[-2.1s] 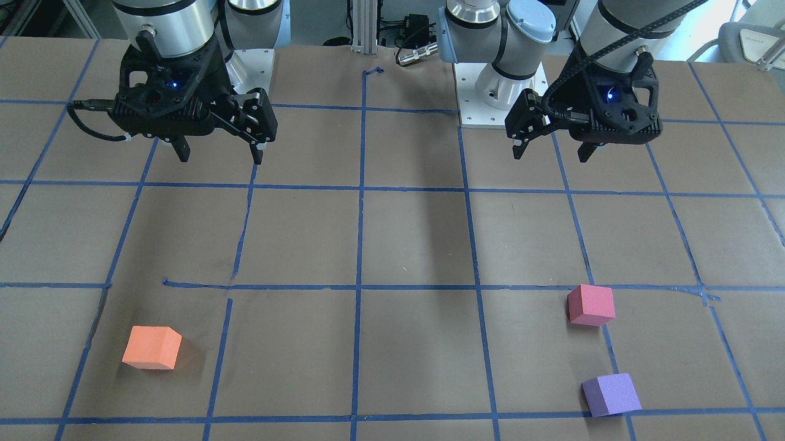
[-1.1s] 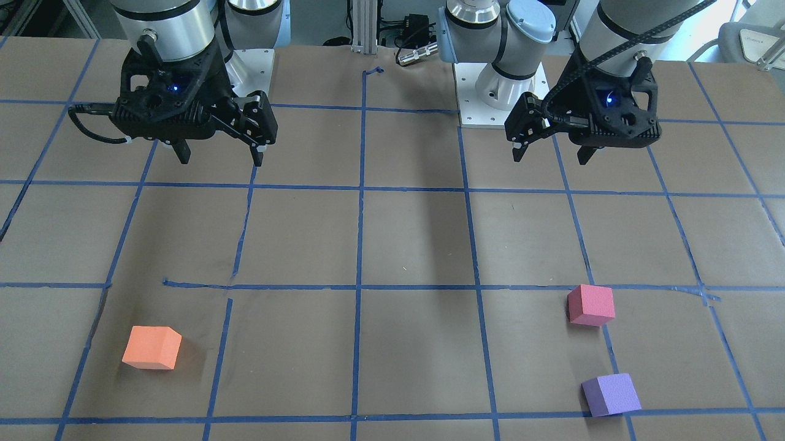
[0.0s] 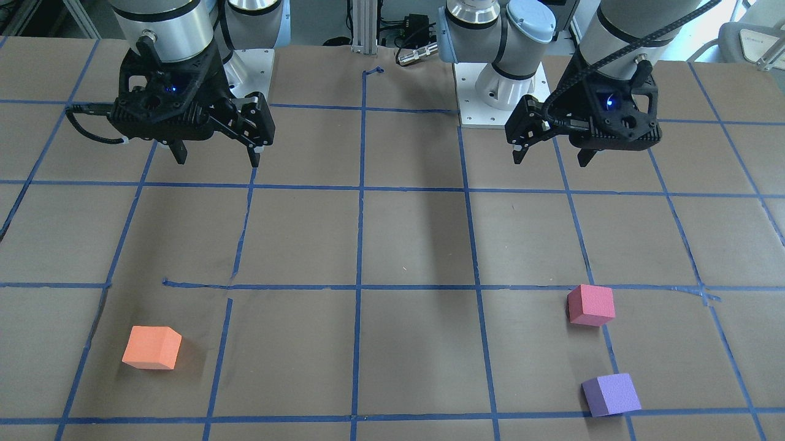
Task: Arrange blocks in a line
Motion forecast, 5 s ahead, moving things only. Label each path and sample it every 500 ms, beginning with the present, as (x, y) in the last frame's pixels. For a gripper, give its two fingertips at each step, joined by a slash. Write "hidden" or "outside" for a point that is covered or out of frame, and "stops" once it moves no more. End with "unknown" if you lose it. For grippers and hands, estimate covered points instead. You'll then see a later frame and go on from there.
robot's right gripper: (253, 160)/(185, 156) (249, 159)/(180, 155) (249, 162)/(179, 158) (226, 205)/(158, 199) (178, 266)/(116, 261) (166, 319)/(111, 316) (168, 351)/(117, 350) (172, 354)/(124, 353) (170, 353)/(129, 354) (166, 354)/(134, 354) (160, 360)/(127, 360)

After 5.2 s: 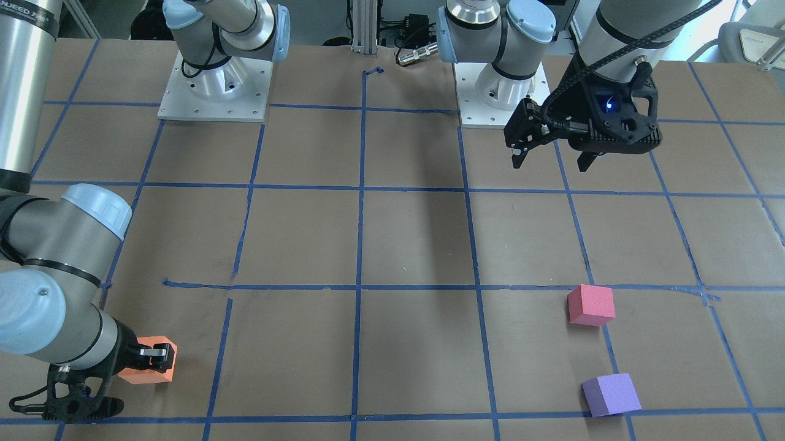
orange block: (147, 360) (220, 354) (282, 347) (323, 339) (364, 332) (372, 327) (375, 322) stops
robot's left gripper: (577, 167)/(517, 165) (581, 166)/(521, 164) (587, 166)/(527, 164) (592, 164)/(532, 162) (593, 164)/(533, 162) (603, 166)/(544, 166) (610, 167)/(550, 168) stops
robot's right gripper: (161, 364)/(127, 365) (219, 365)/(186, 364) (305, 350)/(273, 347) (363, 333)/(332, 333) (382, 325)/(352, 325) (388, 323)/(359, 323) (388, 322)/(359, 322) (390, 322)/(360, 322) (391, 323)/(360, 322) (399, 322)/(352, 320) (393, 308)/(340, 305)

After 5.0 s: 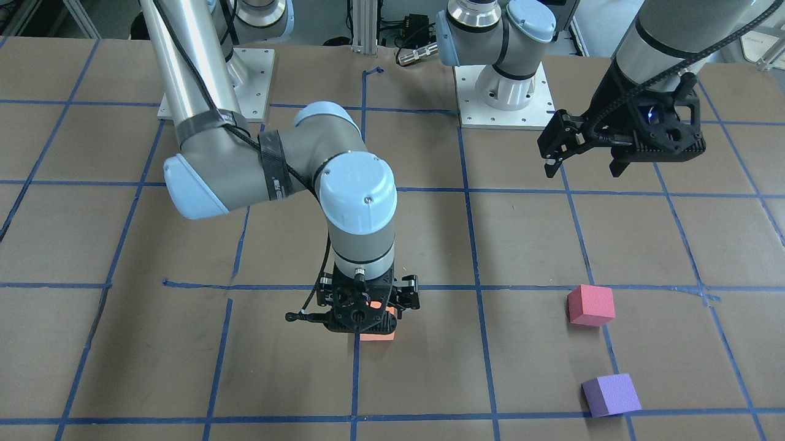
orange block: (377, 320) (377, 320) (377, 320) (377, 320) (377, 320) (383, 321) (391, 322) (424, 325) (494, 328) (556, 331) (581, 329)
robot's left gripper: (609, 173)/(550, 174) (581, 195)/(524, 199) (495, 260)/(441, 270) (434, 302)/(383, 315) (405, 318)/(357, 329) (396, 326)/(348, 327) (392, 329)/(354, 326) (428, 336)/(399, 336) (505, 334)/(475, 339) (574, 340)/(544, 341) (604, 339)/(575, 337)
robot's right gripper: (395, 311)/(343, 308) (323, 229)/(259, 226) (268, 151)/(200, 146) (262, 146)/(194, 141) stops

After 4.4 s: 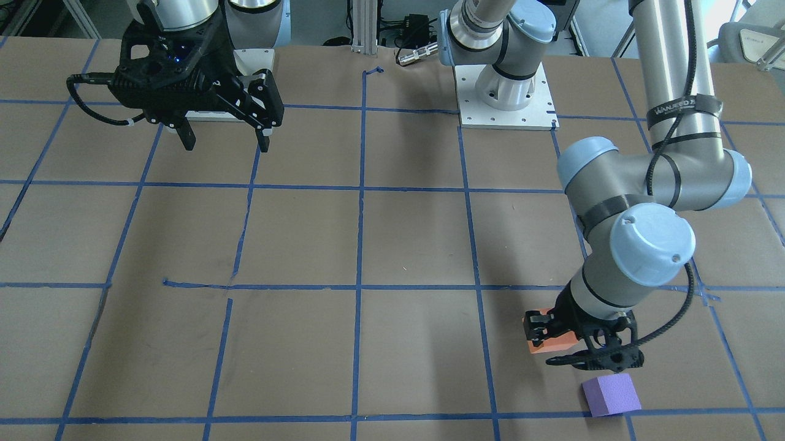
orange block: (552, 331) (576, 329) (599, 329) (603, 337) (608, 346) (604, 349) stops
robot's left gripper: (562, 339)/(532, 341) (601, 339)/(572, 338) (613, 342)/(584, 340) (624, 355)/(595, 353) (623, 358)/(594, 357) (618, 361)/(590, 360) (617, 362)/(589, 361) (617, 362)/(589, 361) (627, 362)/(590, 361) (651, 348)/(600, 348) (646, 304)/(587, 300)

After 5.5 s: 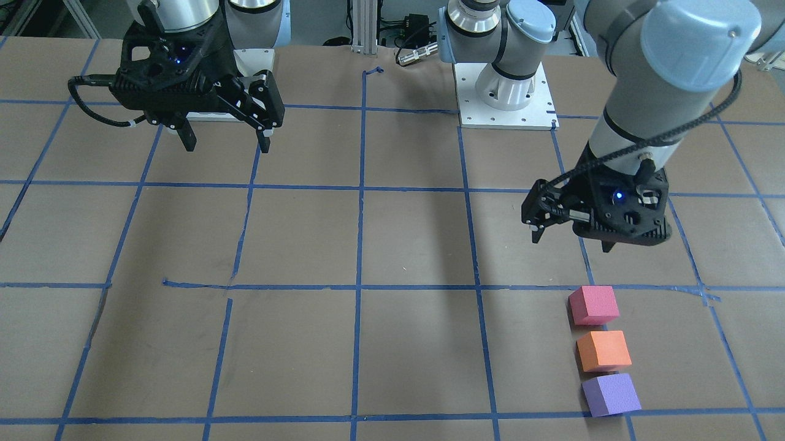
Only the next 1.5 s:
robot's left gripper: (601, 248)/(537, 240) (572, 189)/(508, 181) (571, 166)/(507, 158) (574, 161)/(509, 153)

